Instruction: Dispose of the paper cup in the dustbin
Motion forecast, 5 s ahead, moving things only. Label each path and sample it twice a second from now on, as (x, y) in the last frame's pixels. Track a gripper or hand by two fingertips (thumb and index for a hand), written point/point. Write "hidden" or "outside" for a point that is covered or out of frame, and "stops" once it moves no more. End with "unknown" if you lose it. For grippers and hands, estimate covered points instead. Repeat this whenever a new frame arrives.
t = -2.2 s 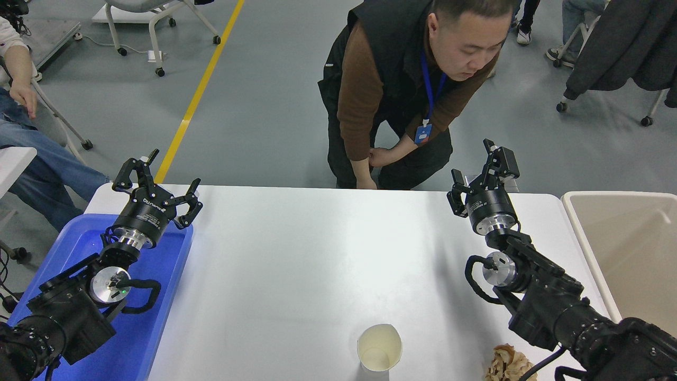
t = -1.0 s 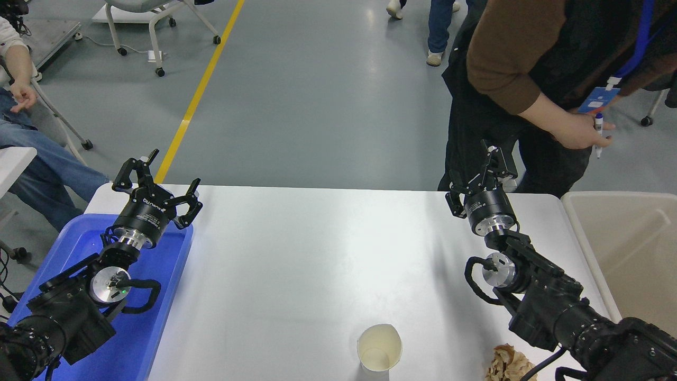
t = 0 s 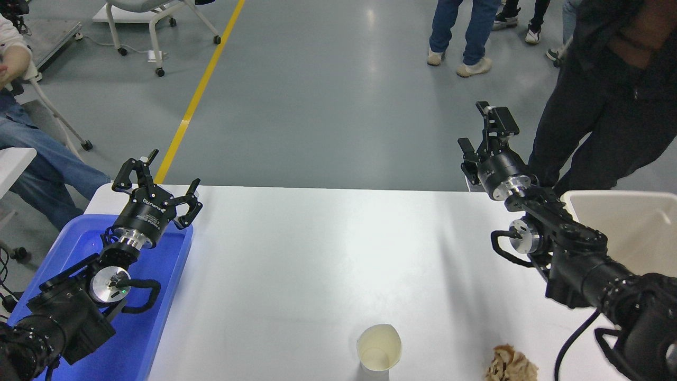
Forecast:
white paper cup: (380, 350) (380, 350) (380, 350) (380, 350) (380, 350) (380, 350) (380, 350) (380, 350) (382, 346) (380, 335) (352, 306)
standing person's hand: outside outside outside (537, 37)/(528, 40) (545, 39)/(535, 43) (550, 43)/(540, 48) (557, 40)/(548, 46) (547, 41)/(539, 46) (499, 39)/(490, 45) (461, 35)/(453, 41) (476, 26)/(469, 34)
robot's right gripper: (484, 102)/(464, 135) (422, 111)/(440, 133) (384, 167)/(416, 158) (388, 249)/(412, 221) (375, 312)/(395, 279) (380, 327)/(401, 296) (386, 339)/(406, 310) (387, 340)/(406, 315) (391, 335)/(395, 331) (392, 331)/(392, 331) (363, 307)/(363, 307)

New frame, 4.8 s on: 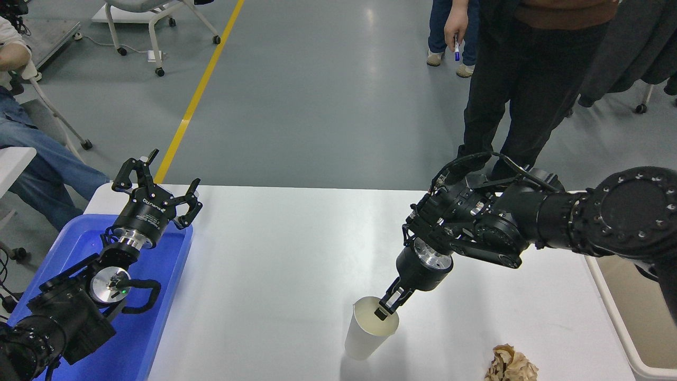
white paper cup: (370, 328) (327, 263) (318, 181) (343, 118) (476, 96) (605, 129) (663, 167) hidden (663, 261) (657, 266) hidden
standing person's hand: (461, 40)/(453, 47) (493, 11)/(488, 20) outside outside (495, 44)/(483, 51) (481, 39)/(474, 43) (499, 35)/(487, 36) (500, 37)/(488, 40) (500, 39)/(486, 45) (500, 37)/(484, 45) outside
robot's right gripper: (381, 323)/(381, 323) (336, 263)/(336, 263) (324, 186)/(324, 186) (342, 131)/(342, 131) (469, 98)/(469, 98) (619, 136)/(619, 136) outside outside (676, 274)/(676, 274) (656, 262)/outside (663, 210)/outside

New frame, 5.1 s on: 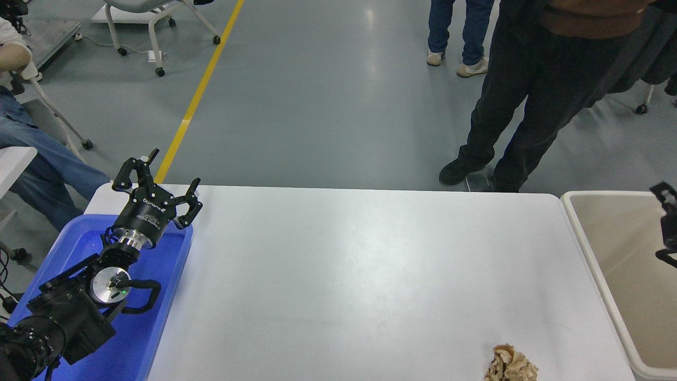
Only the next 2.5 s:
standing person's hand: outside outside outside (527, 14)/(514, 20) (489, 35)/(480, 41) (493, 41)/(484, 48)
robot's right gripper: (666, 191)/outside (622, 69)/(625, 115) outside/(555, 42) (573, 3)/(534, 49) (557, 73)/(520, 107) (559, 107)/(523, 138)

